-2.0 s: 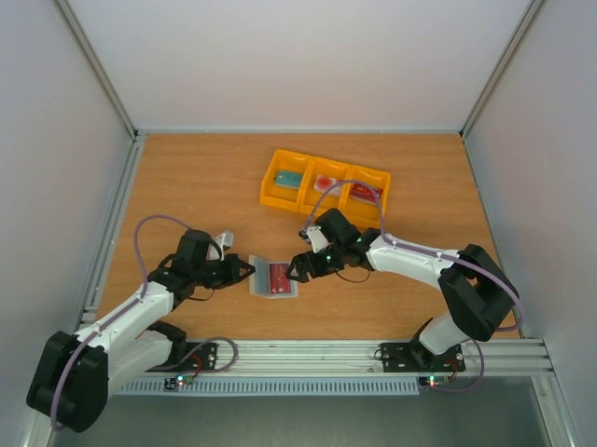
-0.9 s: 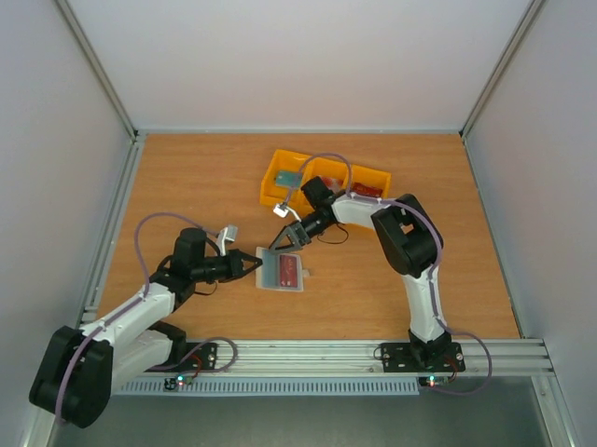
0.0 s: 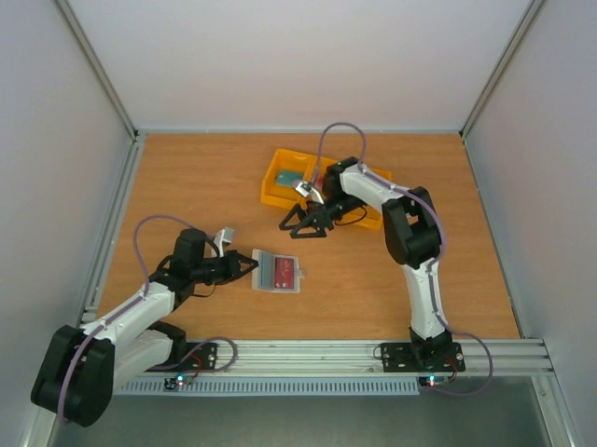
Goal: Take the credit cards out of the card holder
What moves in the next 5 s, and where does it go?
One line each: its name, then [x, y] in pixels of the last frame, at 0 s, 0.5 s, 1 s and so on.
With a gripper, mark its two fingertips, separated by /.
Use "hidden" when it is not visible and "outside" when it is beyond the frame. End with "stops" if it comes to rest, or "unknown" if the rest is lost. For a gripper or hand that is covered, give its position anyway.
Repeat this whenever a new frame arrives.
card holder with clear sleeves: [276, 272] [275, 272] [273, 274] [272, 273] [271, 273] [270, 275] [270, 276] [270, 276] [268, 276] [265, 276] [263, 277]
red credit card: [284, 273] [281, 273] [280, 275] [279, 274] [278, 274] [277, 275] [276, 276] [276, 276] [275, 276] stops
teal credit card: [266, 270] [264, 271] [262, 273] [261, 272] [260, 273] [258, 274] [257, 276] stops
robot's left gripper: [256, 263]/[257, 263] [253, 264]/[254, 264] [252, 266]/[253, 265] [251, 265]/[252, 265] [251, 265]/[252, 265] [247, 267]/[247, 267] stops
robot's right gripper: [293, 241]/[277, 223] [326, 204]/[310, 169] [371, 184]/[362, 134] [377, 187]/[389, 140] [356, 154]/[365, 131] [393, 149]/[436, 130] [323, 233]/[346, 214] [286, 290]/[300, 269] [286, 279]/[295, 265] [293, 271]/[293, 270] [287, 271]/[288, 270]

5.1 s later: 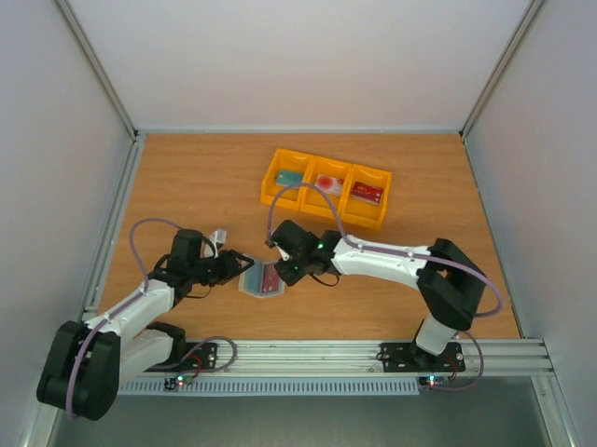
card holder with clear sleeves: [262, 277] [261, 279] [264, 284] [267, 280] [272, 260] [269, 270] [265, 280] [267, 270] [263, 246] [257, 237] [255, 235]
red credit card: [271, 277] [268, 280] [270, 283] [273, 279] [285, 257] [283, 271] [279, 283] [281, 275] [278, 256] [270, 248] [264, 244]
teal credit card: [253, 277] [253, 279] [253, 286] [255, 282] [260, 261] [253, 270] [248, 279] [250, 267] [248, 237] [243, 227] [243, 223]
robot's left gripper: [245, 266]/[252, 261] [247, 270]/[254, 266] [248, 279]/[256, 276] [251, 278]/[252, 277] [257, 255]/[258, 255] [249, 267]/[249, 270] [246, 274]/[246, 277] [250, 262]/[252, 272] [253, 237]/[259, 254] [255, 237]/[255, 239] [243, 231]/[245, 233]
robot's right gripper: [283, 270]/[283, 270] [279, 271]/[279, 271] [284, 272]/[284, 272] [290, 269]/[290, 268] [298, 257]/[314, 226] [281, 260]/[278, 220] [279, 288]/[271, 264] [278, 274]/[277, 272] [274, 252]/[274, 250] [273, 246]/[273, 244] [297, 248]/[297, 221]

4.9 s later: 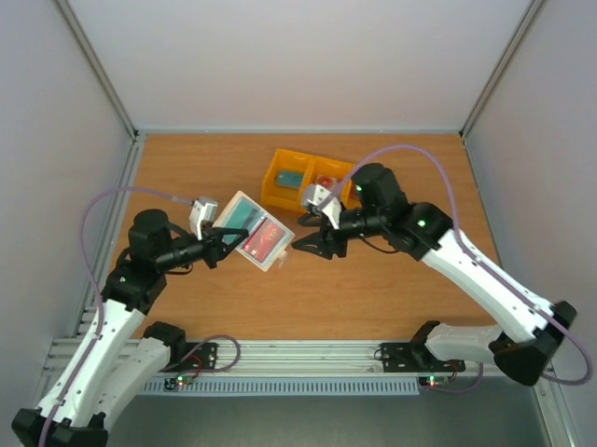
card holder with clear sleeves: [254, 231] [261, 265] [262, 270] [260, 260] [258, 263] [257, 268] [257, 268] [258, 273] stops
red credit card: [264, 239] [265, 277] [268, 282] hidden hidden hidden hidden hidden [259, 276] stops
teal credit card: [242, 220] [254, 251] [254, 256] [254, 252] [253, 255] hidden hidden hidden [254, 264] stops
robot's left gripper: [245, 231]/[246, 232] [254, 261]/[255, 264] [257, 268]/[257, 270] [255, 265]/[256, 267] [255, 268]/[255, 270] [255, 273]/[256, 276] stops
robot's right gripper: [295, 249]/[294, 223] [275, 281]/[266, 265] [273, 277]/[267, 268] [272, 275]/[268, 270] [269, 277]/[269, 277] [268, 276]/[267, 276] [267, 276]/[266, 275] [265, 278]/[264, 276] [265, 271]/[264, 270] [268, 277]/[267, 274] [265, 283]/[263, 277]

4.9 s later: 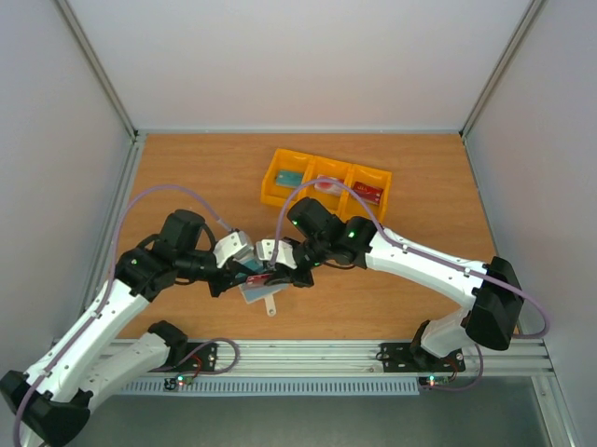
card holder with clear sleeves: [259, 275] [260, 274] [260, 274] [260, 276] [260, 277] [260, 277] [259, 277] [260, 280] [252, 265] [243, 248] [239, 241]
red credit card: [262, 277] [262, 277] [262, 277] [262, 278] [261, 279] [261, 279] [260, 278] [260, 271] [308, 223] [359, 172] [367, 184]
teal credit card: [254, 264] [254, 264] [254, 261] [254, 263] [254, 264] [254, 265] [254, 265] hidden hidden [231, 239] [227, 235]
robot's left gripper: [256, 274]/[257, 276] [257, 272]/[257, 275] [255, 272]/[256, 274] [255, 273]/[256, 275] [255, 274]/[256, 277] [255, 275]/[256, 277] [255, 275]/[256, 278] [255, 280]/[256, 282] [247, 258]/[249, 260] [237, 249]/[239, 250] [233, 243]/[234, 244]
robot's right gripper: [266, 283]/[264, 277] [263, 282]/[260, 276] [260, 273]/[257, 265] [257, 274]/[254, 265] [261, 280]/[258, 271] [261, 280]/[259, 274] [260, 278]/[260, 277] [259, 265]/[259, 265] [325, 194]/[325, 193] [359, 158]/[359, 158] [364, 179]/[364, 179]

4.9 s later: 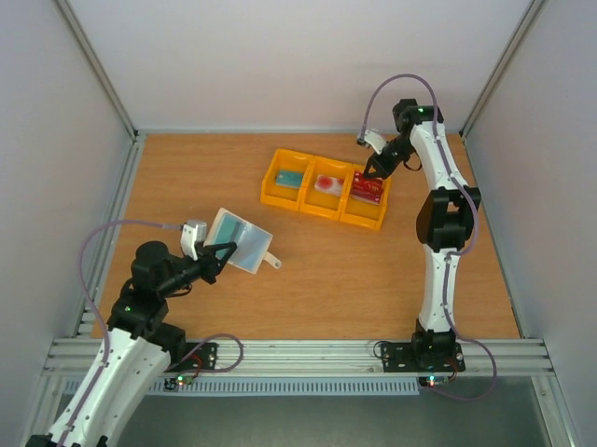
card holder with clear sleeves: [239, 241] [239, 240] [240, 241] [240, 241] [240, 240] [239, 231] [231, 214] [224, 210] [244, 209] [261, 220] [268, 234]
teal credit card: [227, 235] [227, 234] [227, 235] [228, 235] [228, 234] [225, 226] [212, 211] [201, 209] [222, 208] [240, 221] [247, 237]
robot's left gripper: [233, 244]/[234, 244] [233, 243]/[235, 244] [233, 243]/[235, 244] [234, 243]/[235, 244] [234, 243]/[236, 244] [234, 234]/[235, 235] [227, 212]/[228, 214] [217, 214]/[217, 216] [217, 217]/[220, 227] [228, 235]/[234, 253] [234, 245]/[235, 252]
robot's right gripper: [364, 177]/[364, 176] [362, 183]/[362, 183] [362, 181]/[362, 181] [362, 182]/[364, 177] [357, 164]/[361, 152] [332, 107]/[355, 65] [299, 144]/[321, 98] [249, 230]/[255, 196] [249, 232]/[249, 229] [288, 233]/[288, 231] [295, 248]/[294, 246]

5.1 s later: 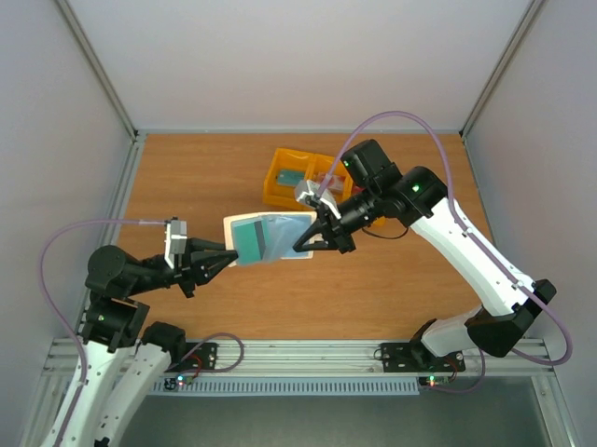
card holder with clear sleeves: [270, 237] [272, 237] [262, 235] [251, 232] [237, 224] [234, 240] [234, 240] [238, 242] [247, 254] [249, 256] [245, 260]
teal credit card: [249, 240] [252, 242] [242, 239] [242, 241] [230, 233] [232, 246] [232, 248] [241, 248] [262, 263] [258, 265] [254, 273]
robot's left gripper: [236, 248]/[236, 253] [238, 250]/[238, 252] [238, 240]/[239, 245] [243, 240]/[244, 250] [231, 235]/[233, 237] [214, 243]/[216, 245] [215, 244]/[217, 246] [221, 249]/[223, 251] [240, 268]/[241, 271] stops
robot's right gripper: [295, 248]/[295, 246] [297, 247]/[296, 245] [289, 247]/[288, 245] [277, 247]/[276, 245] [282, 243]/[280, 220] [295, 228]/[298, 206] [244, 244]/[254, 223] [241, 240]/[241, 239] [268, 261]/[266, 251] [296, 254]/[291, 234] [257, 280]/[246, 268]

